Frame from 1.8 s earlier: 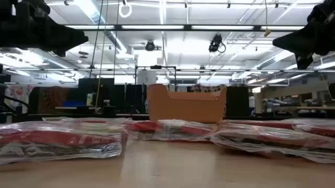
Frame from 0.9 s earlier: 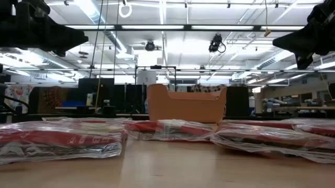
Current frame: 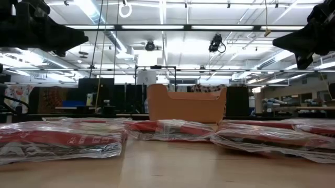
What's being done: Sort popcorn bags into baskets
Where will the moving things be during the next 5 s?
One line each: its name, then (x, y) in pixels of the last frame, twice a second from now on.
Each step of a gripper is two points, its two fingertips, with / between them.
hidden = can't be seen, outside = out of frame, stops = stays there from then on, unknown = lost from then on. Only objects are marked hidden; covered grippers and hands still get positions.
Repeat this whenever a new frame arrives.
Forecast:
red popcorn bag: (86, 121) (86, 121) (86, 121) (86, 121) (86, 121) (86, 121) (86, 121) (86, 121) (86, 121) (87, 121) (101, 107)
robot's left gripper: (88, 39)/(86, 35) (88, 39)/(86, 35) (88, 38)/(86, 32) (86, 21)/(83, 12) (99, 27)/(97, 18) (94, 69)/(94, 67) (79, 110)/(76, 114) (78, 116)/(70, 122) (78, 118)/(68, 123) (77, 124)/(67, 131) (79, 116)/(77, 117)

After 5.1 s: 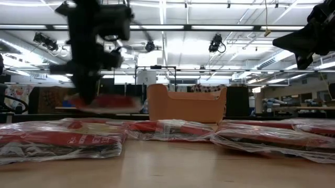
red popcorn bag: (105, 104) (168, 52) (192, 49) hidden hidden hidden hidden hidden hidden hidden hidden
red popcorn bag: (94, 126) (94, 126) (94, 126) (94, 126) (94, 126) (94, 126) (94, 126) (94, 126) (100, 120) (105, 115) (142, 90)
robot's left gripper: (92, 104)/(91, 105) (167, 47)/(168, 46) (185, 69)/(187, 70) (179, 85)/(182, 87) (188, 67)/(188, 66) (143, 93)/(138, 92) (105, 103)/(100, 108) (91, 116)/(85, 126) (87, 120)/(79, 133) (84, 129)/(82, 132) (124, 87)/(124, 87)

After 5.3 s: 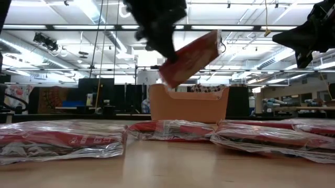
red popcorn bag: (191, 58) (192, 72) hidden hidden hidden hidden hidden hidden hidden hidden hidden
robot's left gripper: (177, 61)/(177, 61) (183, 75)/(183, 75) (182, 82)/(187, 84) (213, 84)/(219, 85) (201, 89)/(204, 90) (71, 97)/(65, 88) outside (48, 101)/(43, 111) (72, 79)/(75, 85) (73, 83)/(80, 85) (81, 90)/(97, 92)

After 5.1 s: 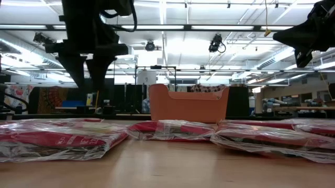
red popcorn bag: (52, 126) (52, 126) (53, 125) (63, 113) (120, 83) (164, 66) (185, 61) (196, 55) (191, 79) (188, 94) hidden
robot's left gripper: (83, 90)/(101, 92) (86, 107)/(100, 114) (65, 126)/(74, 134) (72, 118)/(73, 118) (122, 72)/(123, 72) (173, 59)/(173, 59) (189, 54)/(189, 54) (196, 50)/(197, 50) (195, 74)/(195, 74) (187, 92)/(187, 93) (194, 78)/(196, 81)

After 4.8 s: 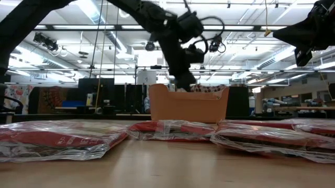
red popcorn bag: (56, 141) (56, 141) (56, 141) (56, 141) (56, 141) (59, 142) (76, 131) (106, 100) (158, 75) (197, 58) (189, 74)
red popcorn bag: (171, 131) (171, 131) (171, 131) (171, 131) (171, 131) (175, 130) (181, 130) stops
robot's left gripper: (188, 87)/(189, 90) (212, 66)/(212, 67) (162, 74)/(161, 69) (82, 69)/(55, 68) (57, 95)/(14, 103) (54, 124)/(18, 135) (58, 135)/(40, 142) (59, 104)/(59, 104) (139, 69)/(139, 69) (193, 64)/(193, 64) (182, 76)/(182, 76)

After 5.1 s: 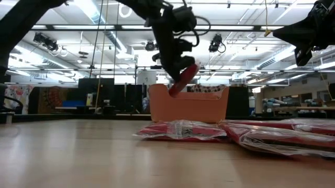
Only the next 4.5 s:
red popcorn bag: (259, 127) (259, 127) (259, 127) (259, 127) (258, 127) (257, 126) (247, 107) (224, 79) (204, 81) (191, 89)
robot's left gripper: (179, 81)/(179, 81) (182, 81)/(187, 82) (211, 84)/(212, 86) (253, 97)/(256, 103) (256, 116)/(258, 121) (241, 125)/(241, 128) (242, 100)/(242, 100) (211, 71)/(211, 71) (200, 71)/(200, 71) (183, 90)/(184, 90)

